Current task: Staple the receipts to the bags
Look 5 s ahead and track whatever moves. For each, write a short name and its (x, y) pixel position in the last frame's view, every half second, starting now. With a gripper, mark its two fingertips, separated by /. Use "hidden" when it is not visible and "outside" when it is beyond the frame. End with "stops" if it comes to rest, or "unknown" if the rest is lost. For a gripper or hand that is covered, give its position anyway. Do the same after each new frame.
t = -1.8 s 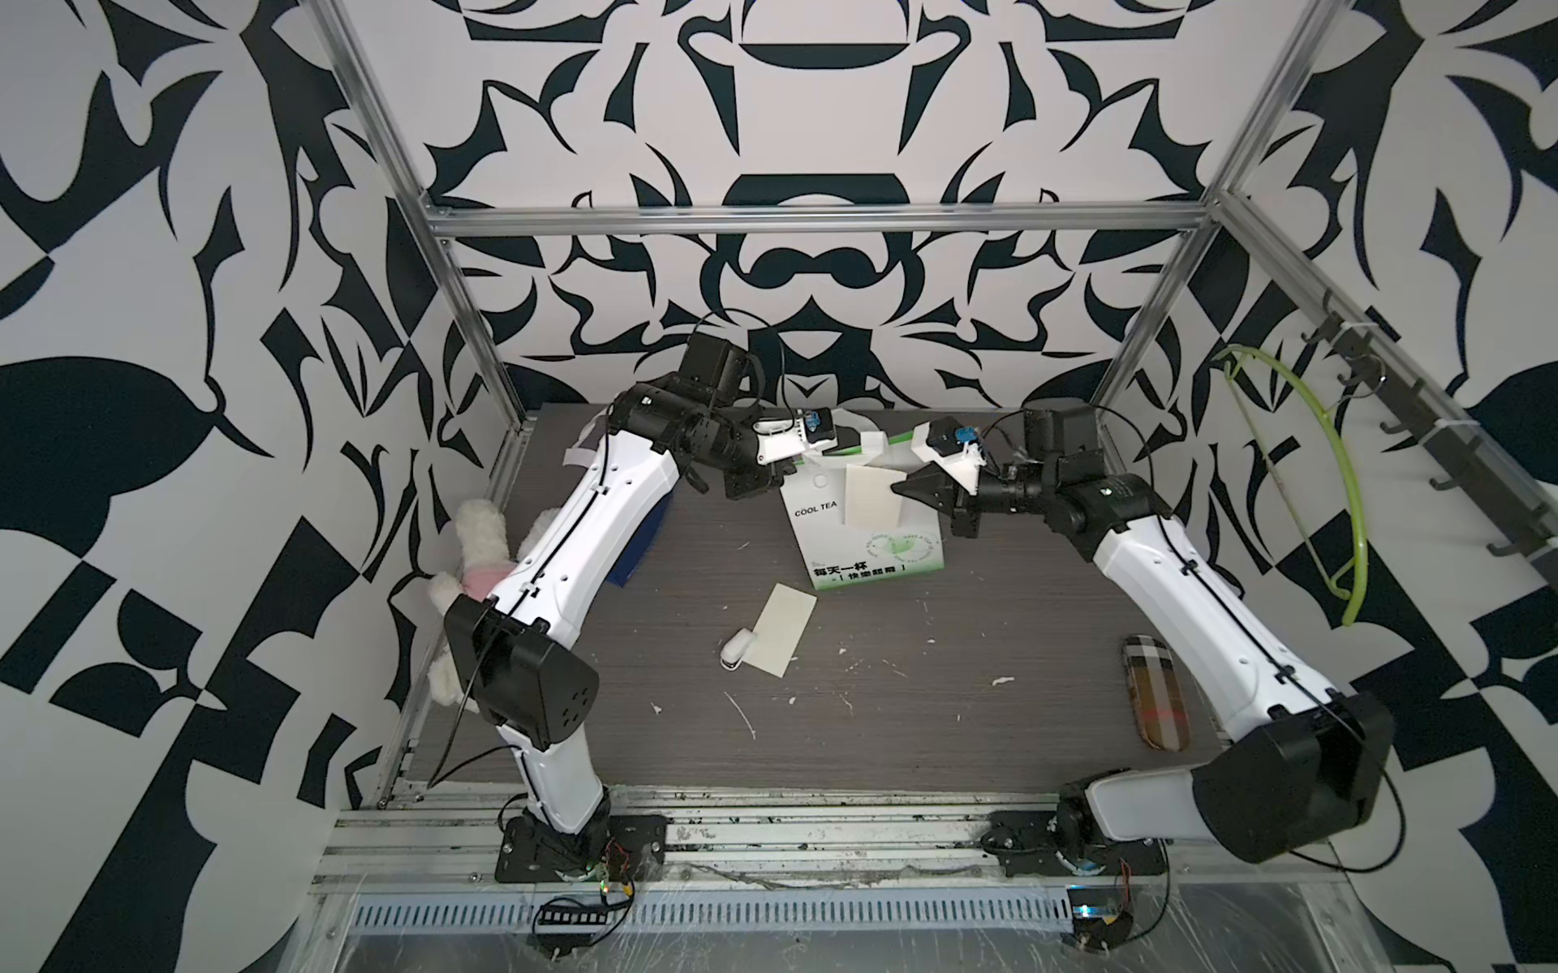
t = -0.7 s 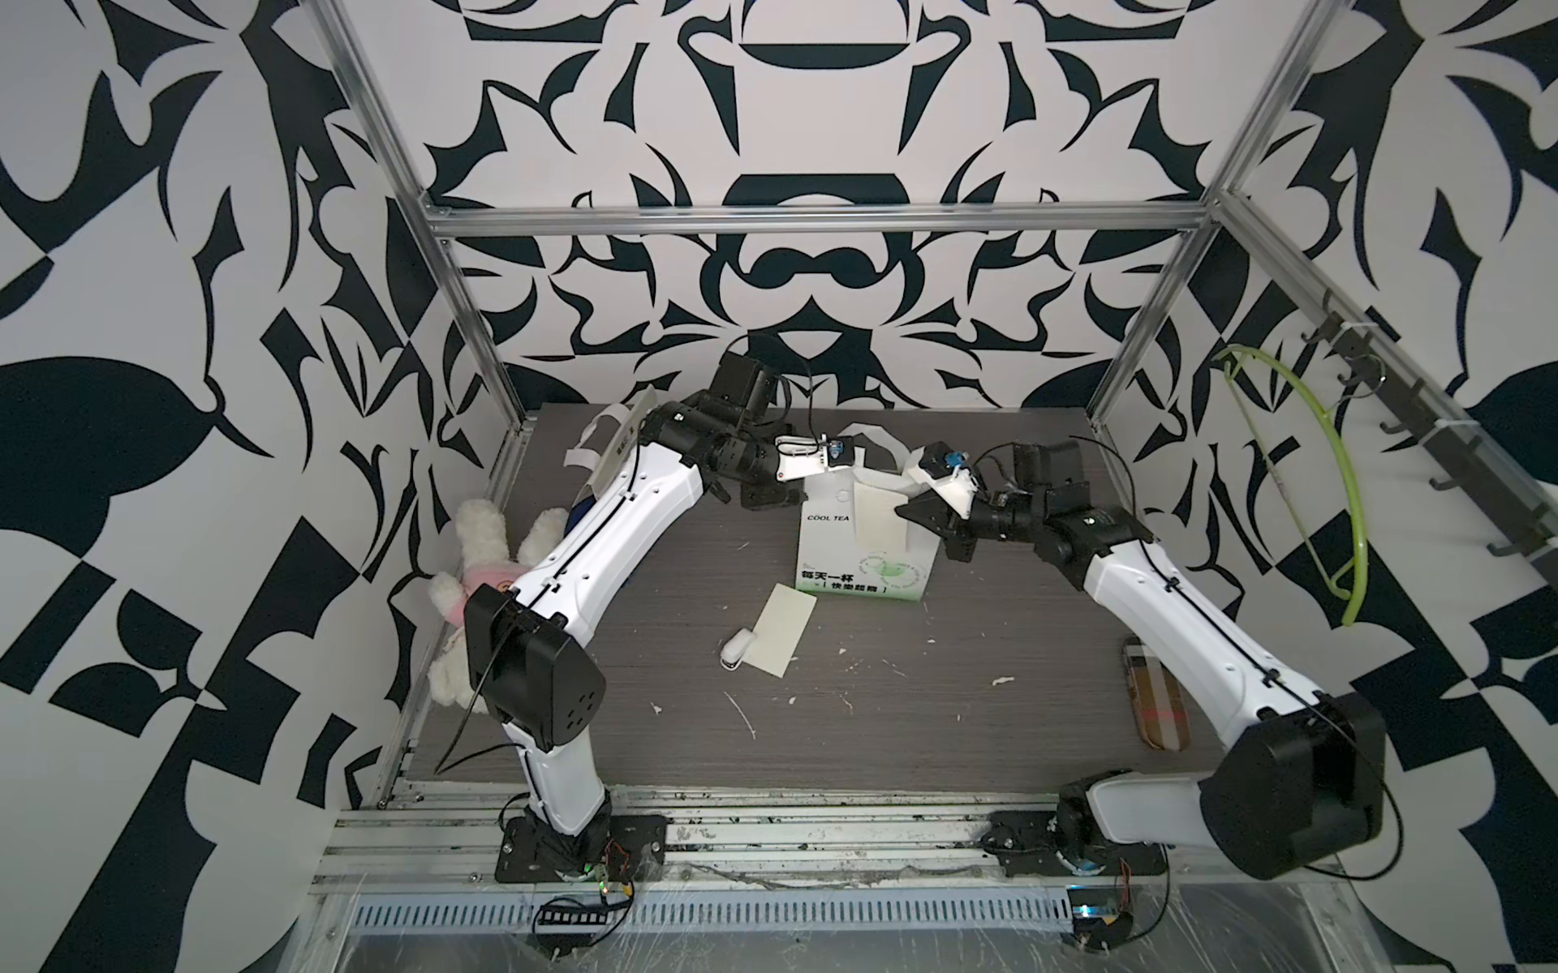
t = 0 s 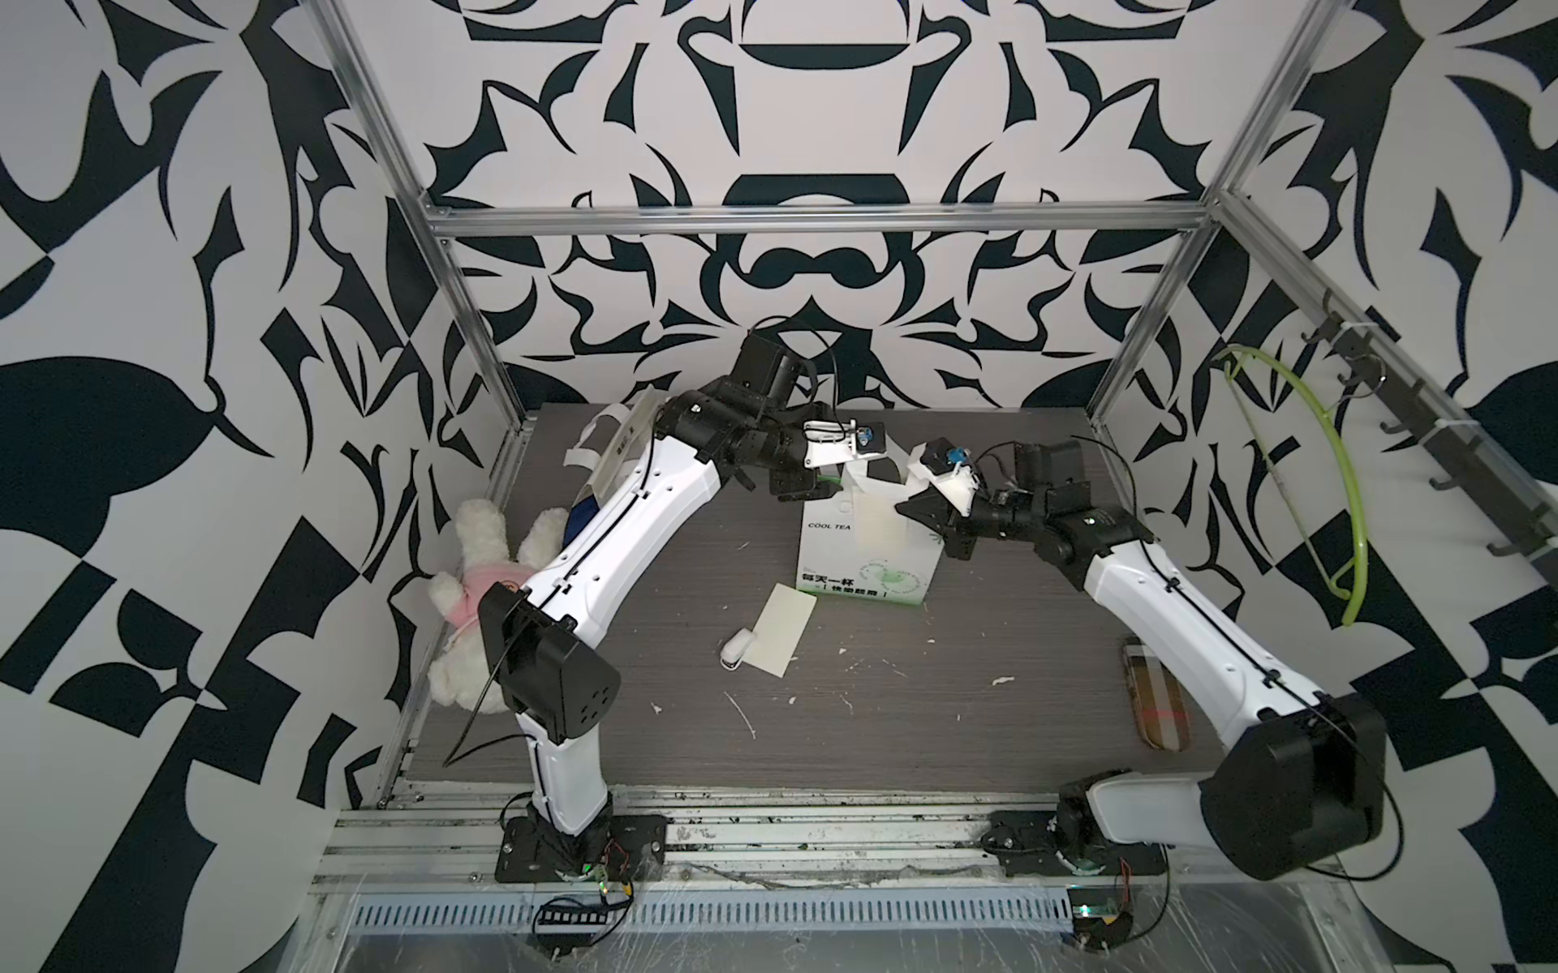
robot's left gripper: (839, 438)/(839, 488) (853, 457)/(852, 499) (833, 451)/(836, 495) (820, 447)/(824, 482) (851, 473)/(851, 505) (859, 461)/(857, 509) (866, 450)/(864, 499) (864, 442)/(862, 492) (861, 438)/(860, 491) (868, 461)/(865, 509) (878, 443)/(877, 483)

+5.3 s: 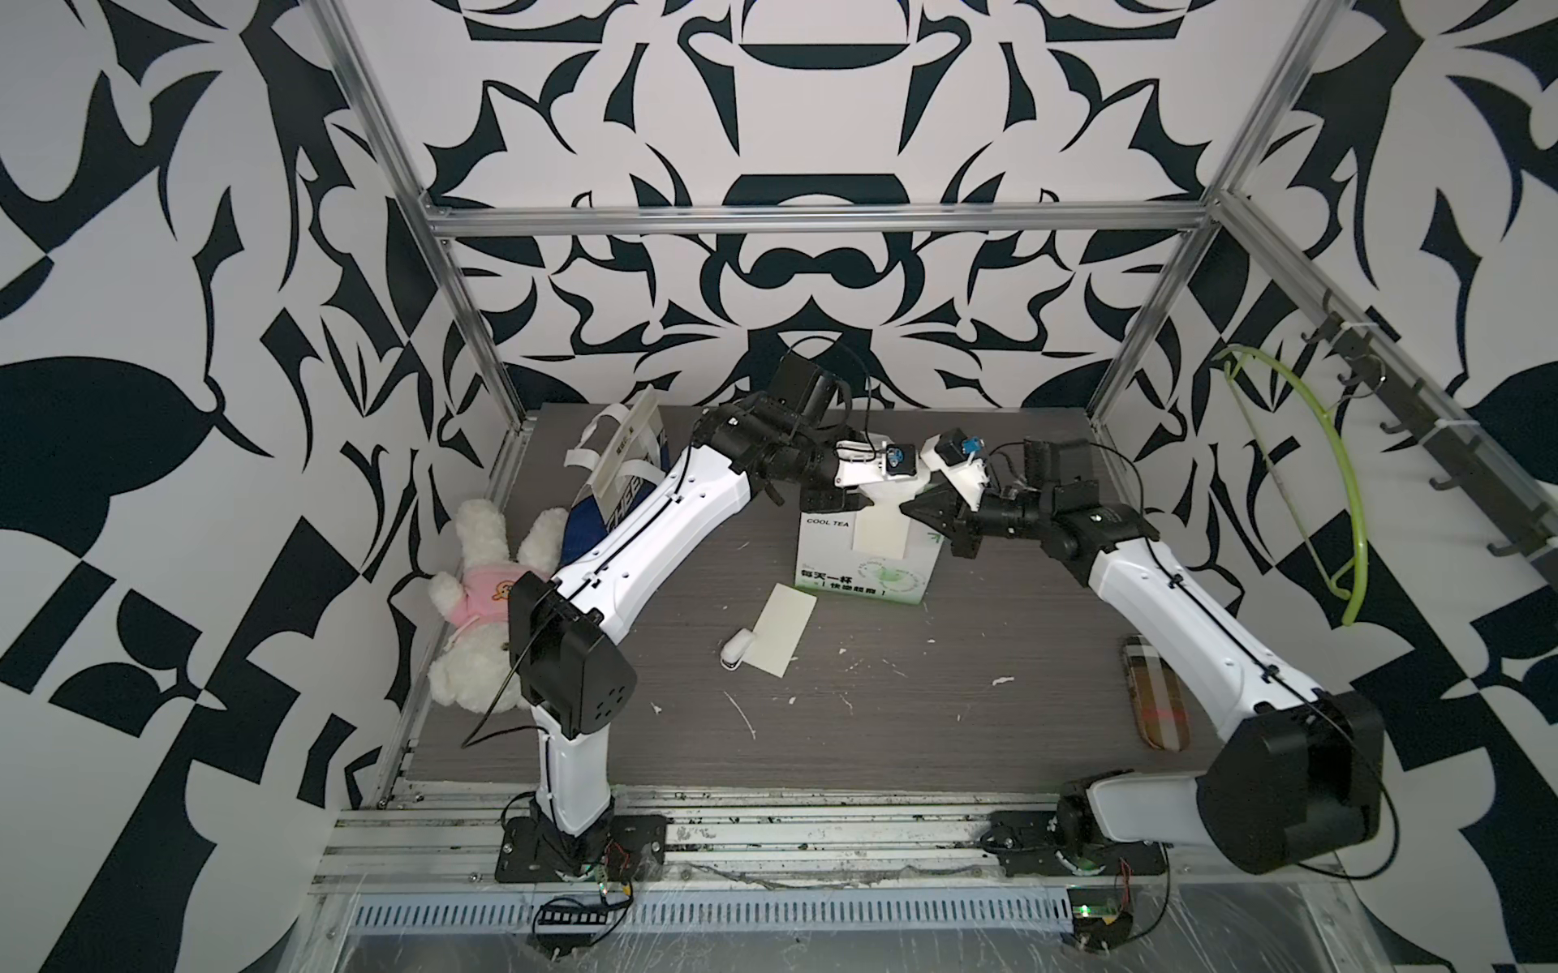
white and green paper bag: (872, 523) (872, 523) (872, 523) (874, 524) (874, 525) (874, 525) (874, 525) (872, 518) (845, 474) (778, 472) (764, 477)
cream paper receipt: (884, 518) (884, 518) (886, 523) (903, 524) (904, 525) (906, 525) (906, 525) (903, 516) (874, 457) (809, 455) (796, 458)
robot's left gripper: (872, 467)/(870, 503) (872, 469)/(872, 498) (876, 468)/(876, 505) (881, 454)/(882, 499) (905, 453)/(906, 496) (905, 465)/(906, 496) (906, 485)/(906, 495) (903, 487)/(903, 489) (865, 429)/(866, 431) (788, 422)/(788, 423) (784, 428)/(785, 429)
robot's right gripper: (901, 506)/(901, 506) (901, 506)/(901, 506) (905, 509)/(905, 509) (927, 505)/(928, 505) (926, 514)/(926, 514) (927, 513)/(927, 513) (929, 513)/(929, 513) (939, 524)/(966, 502) (948, 565)/(970, 549) (811, 627)/(813, 596) (745, 651)/(736, 613)

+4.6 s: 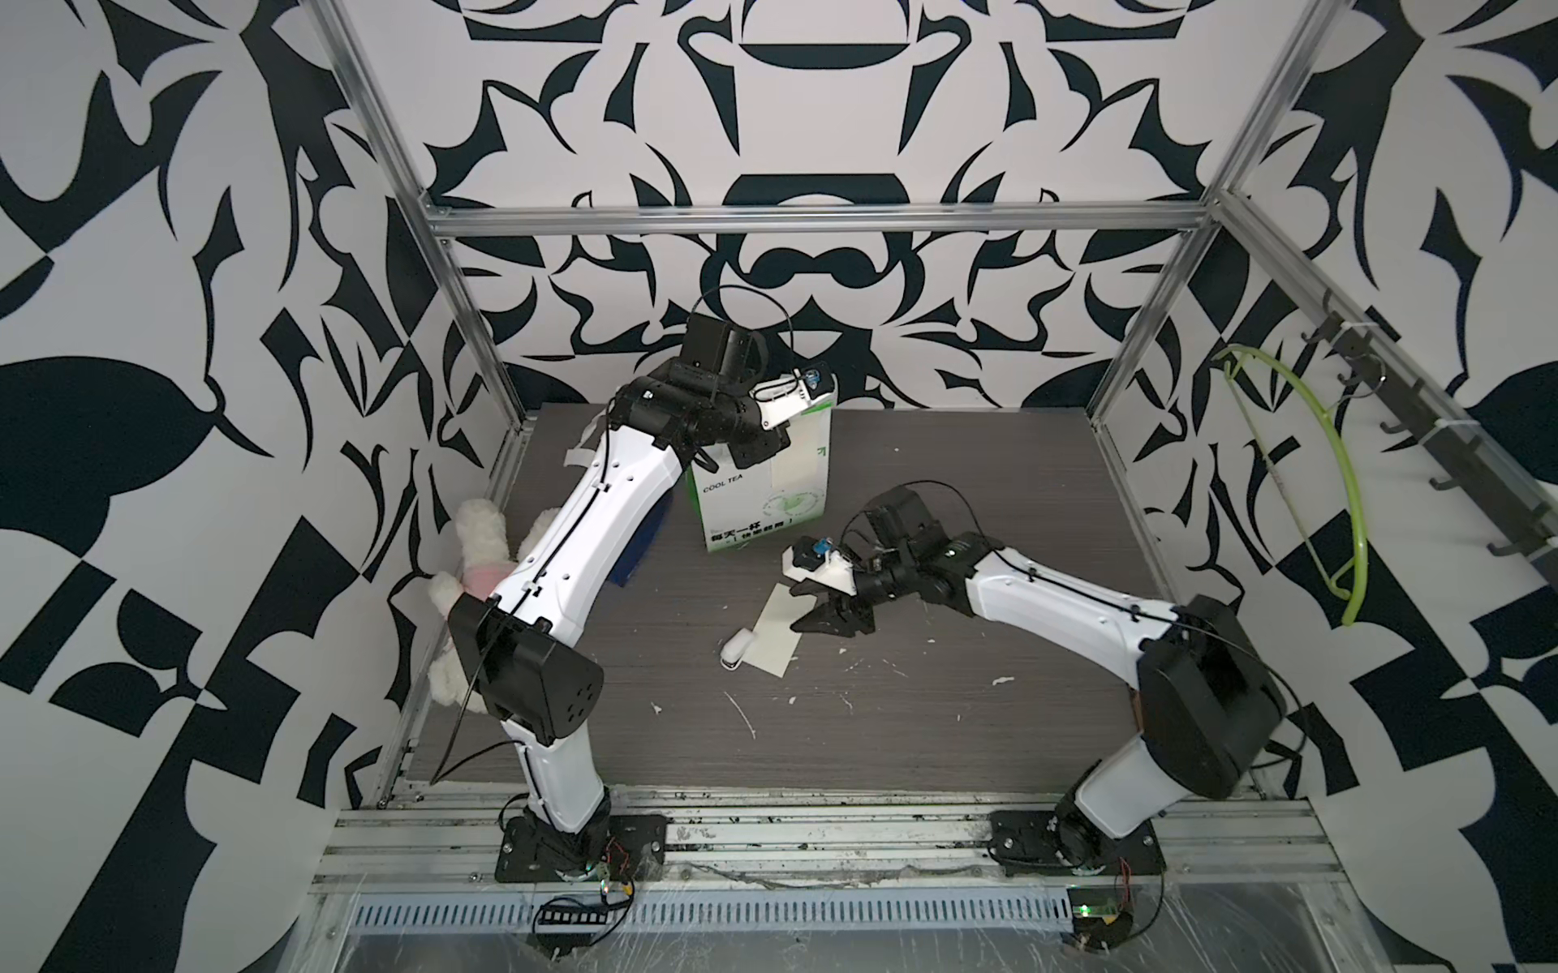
white and green paper bag: (764, 472) (764, 478) (764, 481) (764, 482) (763, 485) (797, 482) (825, 486) (836, 499) (849, 511) stops
cream paper receipt: (796, 455) (796, 459) (796, 461) (796, 462) (796, 464) (831, 468) (860, 477) (873, 490) (888, 505) stops
small white stapler: (735, 647) (735, 647) (735, 647) (733, 646) (748, 631) (846, 534) (925, 460) (944, 459) (951, 475) stops
robot's left gripper: (784, 422)/(785, 423) (784, 429)/(785, 430) (784, 434)/(784, 435) (784, 434)/(784, 436) (783, 437)/(783, 438) (823, 446)/(823, 447) (852, 450)/(852, 451) (871, 468)/(871, 470) (887, 476)/(887, 478) stops
robot's right gripper: (788, 625)/(787, 593) (744, 660)/(733, 620) (744, 664)/(731, 627) (736, 654)/(727, 628) (743, 644)/(739, 632) (859, 525)/(863, 512) (954, 436)/(961, 423) (956, 466)/(961, 454) (964, 476)/(968, 464) (971, 478)/(972, 469) (961, 481)/(958, 473)

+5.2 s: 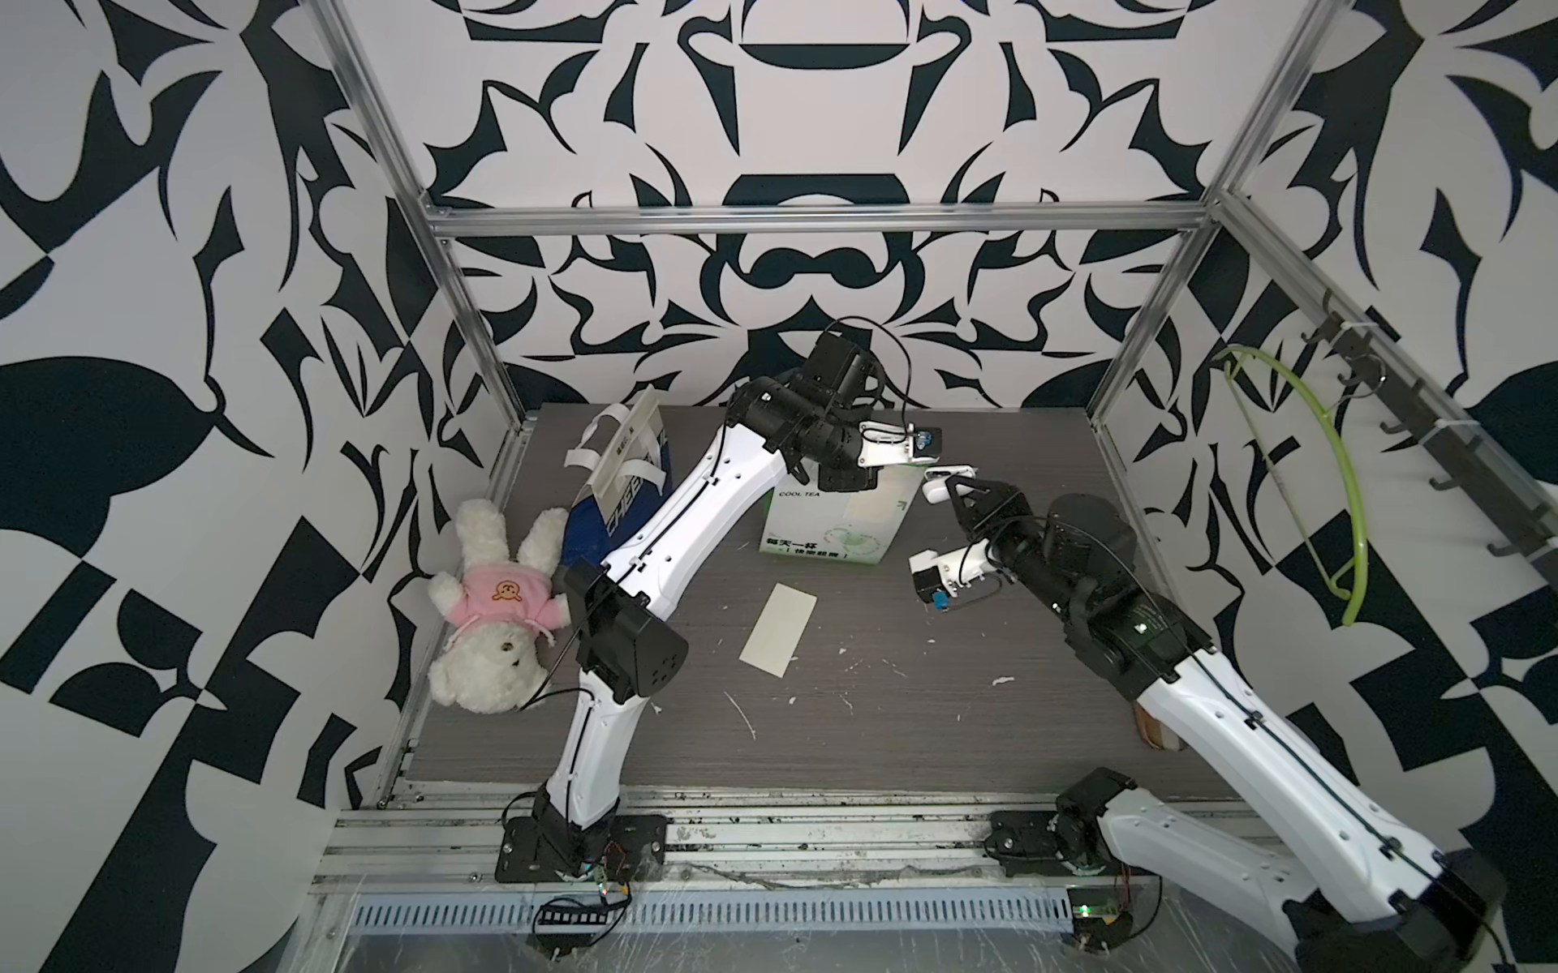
small white stapler: (947, 484) (946, 483) (940, 488) (931, 490) (939, 469) (944, 453) (941, 457) (935, 465) (927, 467) stops
robot's right gripper: (954, 486)/(950, 478) (956, 484)/(952, 477) (945, 493)/(939, 486) (937, 496)/(932, 489) (932, 484)/(926, 476) (951, 456)/(945, 448) (947, 460)/(941, 452) (941, 467)/(936, 459) (931, 470)/(925, 462) stops

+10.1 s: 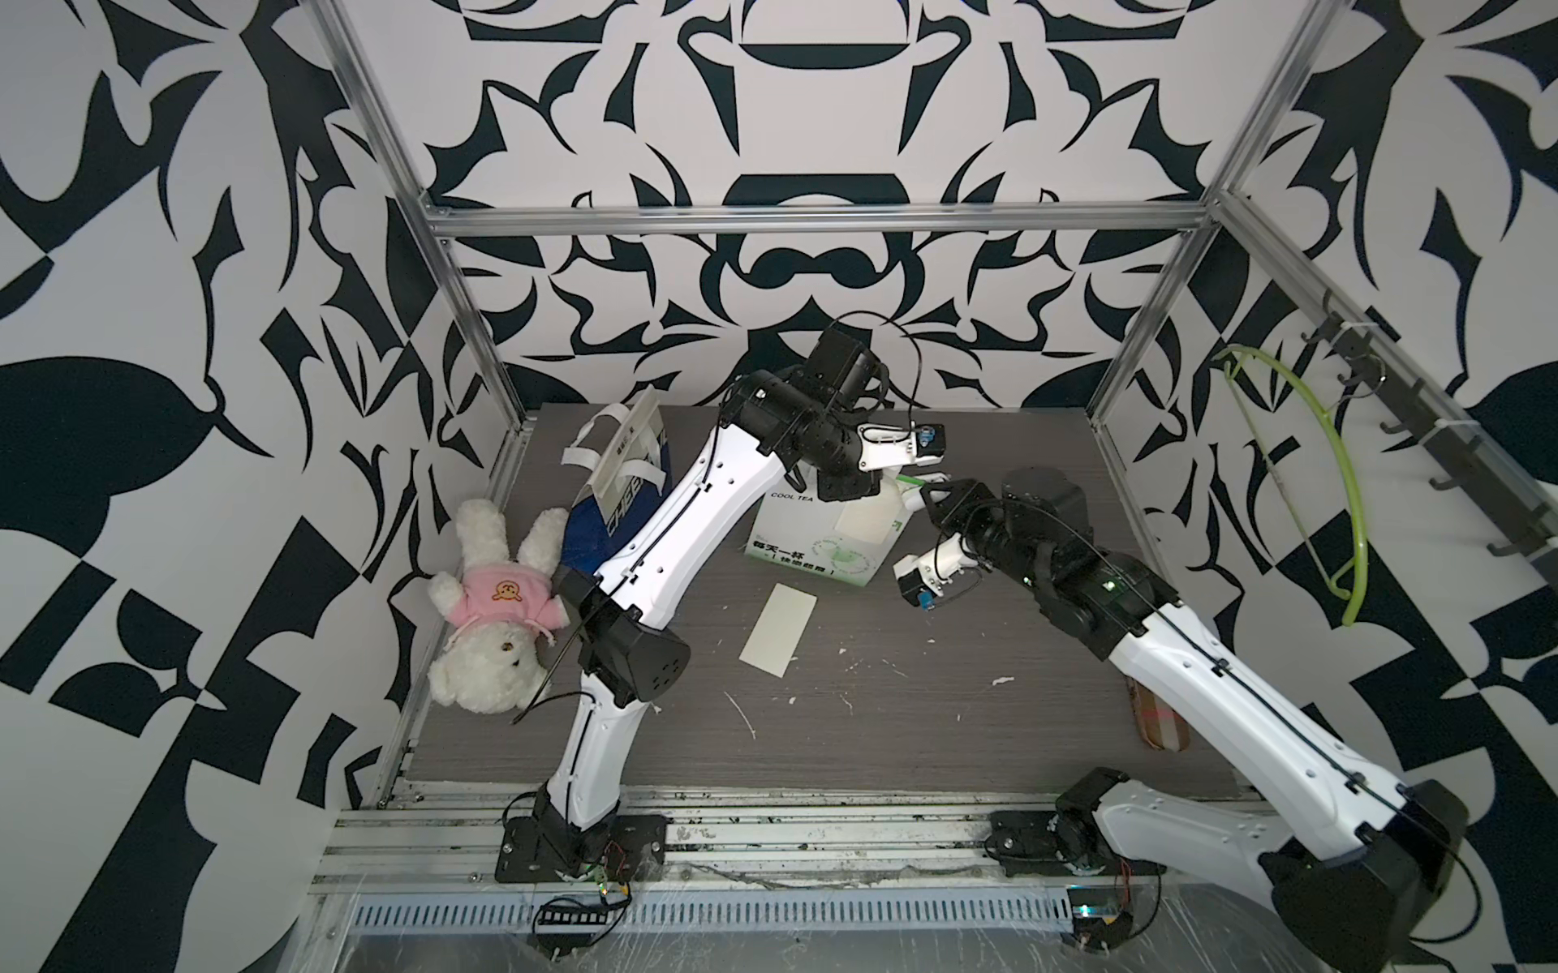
small white stapler: (925, 494) (927, 494) (927, 494) (927, 494) (927, 494) (923, 493) (919, 492) (914, 491) (909, 487) (901, 469) (891, 448)
robot's right gripper: (927, 495)/(920, 488) (932, 497)/(926, 489) (930, 497)/(924, 490) (932, 498)/(926, 490) (931, 498)/(925, 490) (926, 493)/(919, 485) (923, 494)/(916, 486) (916, 494)/(909, 486) (910, 495)/(903, 488) (908, 493)/(901, 486) (917, 509)/(879, 471)

